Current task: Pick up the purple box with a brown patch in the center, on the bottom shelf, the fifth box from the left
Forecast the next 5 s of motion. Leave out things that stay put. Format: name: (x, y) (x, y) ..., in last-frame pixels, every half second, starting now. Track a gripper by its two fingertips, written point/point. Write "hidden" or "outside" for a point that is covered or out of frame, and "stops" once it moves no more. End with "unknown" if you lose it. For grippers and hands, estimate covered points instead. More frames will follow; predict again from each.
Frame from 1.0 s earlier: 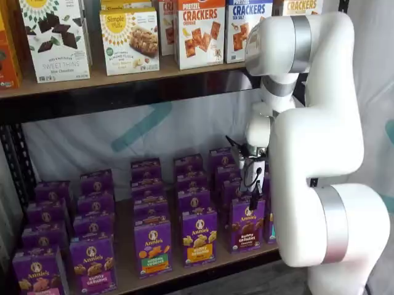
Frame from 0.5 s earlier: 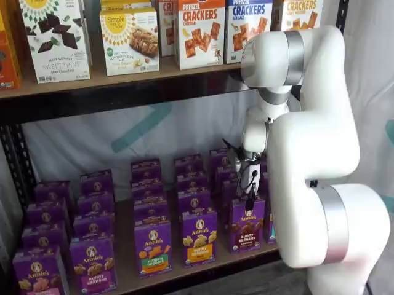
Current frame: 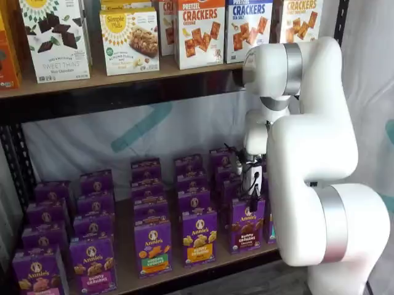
white gripper with black fingers: (253, 212)/(247, 202) (255, 216)/(249, 206) (254, 218)/(249, 208) (253, 219)/(248, 210) (252, 219)/(248, 211) (250, 218)/(248, 213) (250, 218)/(248, 213) (250, 218)/(249, 213) (251, 217)/(249, 212) (251, 214)/(249, 209) (249, 213)/(247, 208)

